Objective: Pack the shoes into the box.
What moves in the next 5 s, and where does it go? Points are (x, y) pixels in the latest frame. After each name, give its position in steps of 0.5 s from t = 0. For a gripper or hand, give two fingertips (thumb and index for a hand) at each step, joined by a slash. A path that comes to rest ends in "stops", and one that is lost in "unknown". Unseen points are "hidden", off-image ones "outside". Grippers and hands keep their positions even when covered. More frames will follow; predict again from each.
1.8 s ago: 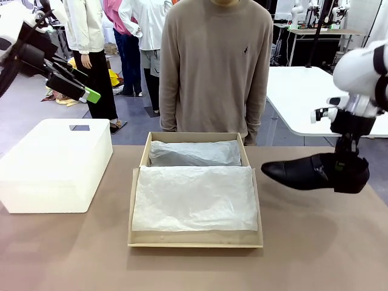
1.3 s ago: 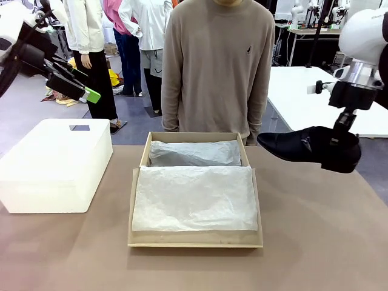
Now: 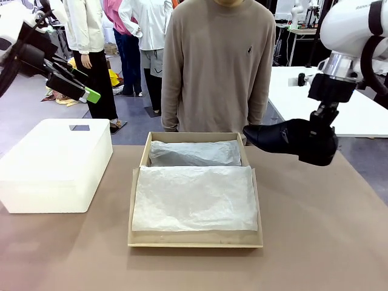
black leather shoe: (293, 140) (273, 124) (249, 122) (241, 125) (238, 123) (228, 121) (210, 122) (201, 125) (199, 127) (200, 130) (199, 138)
robot's right gripper: (314, 143)/(313, 143) (291, 126)/(289, 126) (262, 129)/(260, 129) (254, 131)/(252, 131) (254, 132)/(252, 131) (239, 125)/(237, 125) (214, 128)/(212, 127) (193, 132)/(193, 131) (191, 135)/(190, 134) (191, 136)/(190, 135) (184, 145)/(184, 143)

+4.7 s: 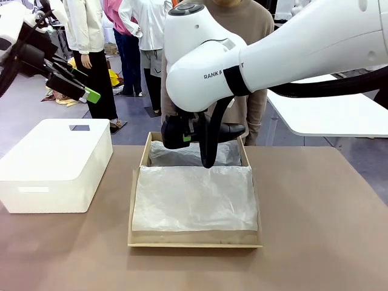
black leather shoe: (200, 132) (198, 141) (195, 148) (192, 152) (191, 155) (190, 159) (189, 165) stops
robot's right gripper: (188, 139)/(188, 137) (182, 148)/(182, 147) (178, 155)/(178, 153) (175, 160)/(174, 159) (175, 162)/(174, 161) (174, 164)/(174, 161) (176, 160)/(175, 146) (179, 151)/(178, 130) (178, 150)/(178, 130) (180, 151)/(178, 130) (221, 131)/(202, 115)

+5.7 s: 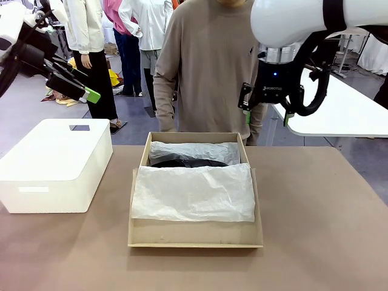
white tissue paper: (193, 193) (193, 193) (194, 193) (194, 192) (193, 193) (193, 193) (195, 190) (196, 180) (196, 167) (196, 156) (196, 155)
hand on the left: outside (186, 131)/(180, 142) (184, 150)/(172, 161) (185, 156)/(174, 163) (188, 164)/(177, 170) (186, 173)/(180, 185) (183, 183)/(180, 194) (185, 174)/(182, 183) (189, 153)/(185, 162) (191, 136)/(185, 144) (183, 134)/(179, 142)
robot's right gripper: (286, 126)/(252, 122) (285, 126)/(251, 123) (286, 125)/(252, 122) (311, 111)/(283, 118) (320, 111)/(311, 124) (317, 114)/(313, 127) (317, 114)/(312, 127) (309, 122)/(316, 137) (310, 132)/(316, 141) (311, 139)/(312, 140) (310, 140)/(310, 140)

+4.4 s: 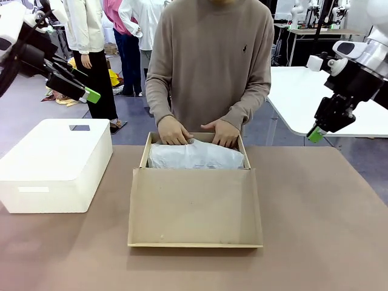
hand on the left: (193, 136)/(187, 145) (185, 134)/(180, 142) (177, 132)/(173, 139) outside outside outside outside outside outside outside outside
robot's right gripper: (311, 137)/(313, 140) (310, 140)/(310, 140) (310, 140)/(310, 141) (303, 151)/(303, 151) (292, 170)/(292, 170) (287, 178)/(287, 179) (288, 177)/(288, 177) (286, 186)/(286, 187) (280, 189)/(280, 190) (274, 193)/(274, 193) (265, 200)/(265, 200)

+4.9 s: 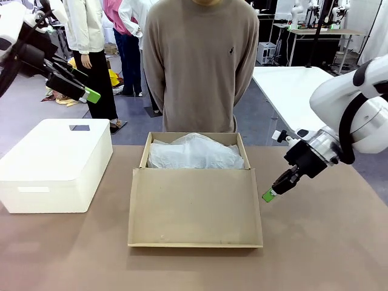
cardboard shoe box with hinged lid: (195, 190) (195, 190) (195, 189) (195, 189) (192, 173) (191, 154) (192, 152) (193, 161) (193, 165) stops
robot's right gripper: (267, 199)/(267, 200) (261, 202)/(261, 202) (256, 207)/(256, 207) (252, 208)/(252, 208) (245, 190)/(245, 190) (244, 169)/(244, 169) (244, 154)/(244, 154) (240, 151)/(240, 151) (240, 152)/(240, 152) (240, 152)/(240, 152) (244, 140)/(244, 140)

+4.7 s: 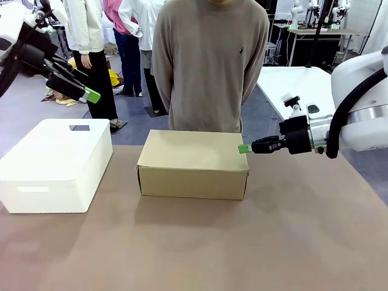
robot's left gripper: (95, 100)/(83, 84) (95, 100)/(83, 84) (95, 100)/(83, 84) (95, 100)/(83, 84) (108, 100)/(98, 89) (133, 102)/(130, 100) (146, 114)/(145, 114) (153, 117)/(153, 117) (152, 117)/(152, 117) (161, 116)/(161, 116) (179, 121)/(179, 121)
robot's right gripper: (241, 149)/(241, 149) (247, 138)/(246, 139) (258, 130)/(252, 137) (271, 124)/(262, 136) (281, 127)/(270, 140) (292, 126)/(279, 143) (300, 108)/(283, 127) stops

